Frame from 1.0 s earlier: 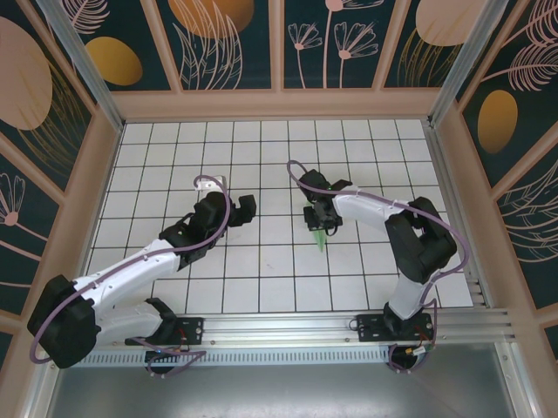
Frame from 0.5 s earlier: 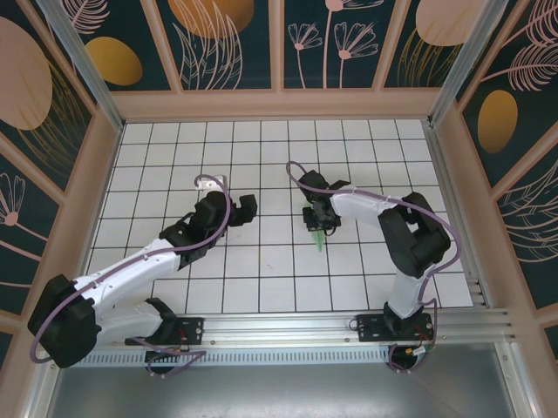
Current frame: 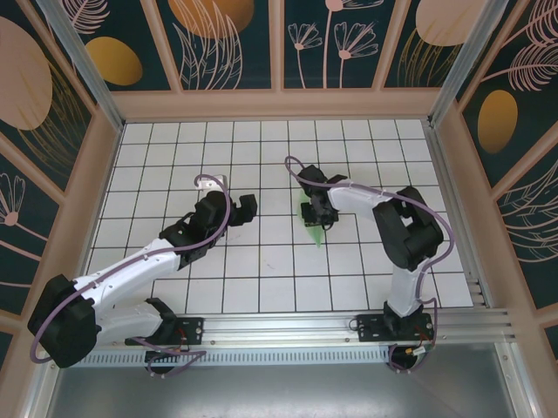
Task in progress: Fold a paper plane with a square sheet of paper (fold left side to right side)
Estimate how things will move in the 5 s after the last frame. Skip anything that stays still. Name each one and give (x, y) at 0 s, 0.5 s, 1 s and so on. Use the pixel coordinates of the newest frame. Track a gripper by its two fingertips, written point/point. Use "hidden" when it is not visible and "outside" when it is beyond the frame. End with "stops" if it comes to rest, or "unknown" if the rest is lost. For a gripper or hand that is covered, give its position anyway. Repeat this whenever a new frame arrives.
green paper plane: (314, 213) (310, 199) (310, 194) stops
robot's left gripper: (218, 202)/(249, 198) (218, 202)/(249, 198) (218, 203)/(249, 199) (219, 202)/(249, 198) (219, 202)/(250, 198) (212, 187)/(244, 183) (148, 185)/(181, 172) (139, 200)/(171, 188) (142, 202)/(174, 195) (140, 195)/(172, 186) unknown
robot's right gripper: (312, 222)/(319, 222) (309, 208)/(317, 207) (307, 202)/(315, 202) (306, 198)/(314, 197) (306, 196)/(319, 195) (310, 171)/(331, 170) (370, 173)/(402, 181) (383, 196)/(413, 204) (375, 193)/(404, 197) (376, 189)/(405, 193) unknown

